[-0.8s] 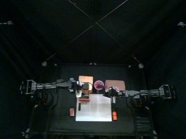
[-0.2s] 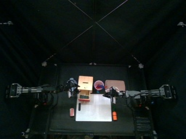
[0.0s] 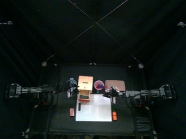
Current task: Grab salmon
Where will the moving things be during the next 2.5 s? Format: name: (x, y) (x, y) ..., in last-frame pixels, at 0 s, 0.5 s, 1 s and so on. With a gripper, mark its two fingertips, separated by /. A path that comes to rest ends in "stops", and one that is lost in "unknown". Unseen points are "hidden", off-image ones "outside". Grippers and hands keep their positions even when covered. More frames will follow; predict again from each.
robot's left gripper: (79, 87)/(80, 93) (79, 86)/(80, 92) (82, 90)/(83, 96) (79, 89)/(81, 95) (71, 98)/(77, 100) (66, 106)/(72, 107)

